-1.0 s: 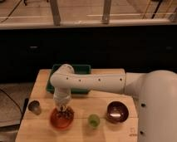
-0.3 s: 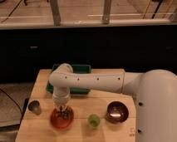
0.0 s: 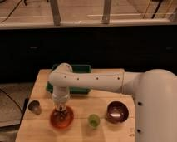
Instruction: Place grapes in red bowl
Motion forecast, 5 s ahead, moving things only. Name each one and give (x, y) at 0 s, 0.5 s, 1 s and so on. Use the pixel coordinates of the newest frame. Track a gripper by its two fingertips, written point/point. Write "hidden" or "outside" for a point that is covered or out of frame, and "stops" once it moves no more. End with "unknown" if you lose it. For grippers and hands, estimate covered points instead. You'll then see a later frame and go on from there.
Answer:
bunch of dark grapes: (61, 114) (61, 113) (60, 113) (60, 113) (60, 113) (60, 112) (59, 112) (60, 114) (62, 119) stops
robot's right gripper: (60, 113)/(58, 113) (59, 112)/(58, 112) (59, 112)/(57, 112) (59, 111)/(57, 111) (60, 111)/(56, 111) (60, 111)/(55, 111) (63, 111)/(52, 111) stops

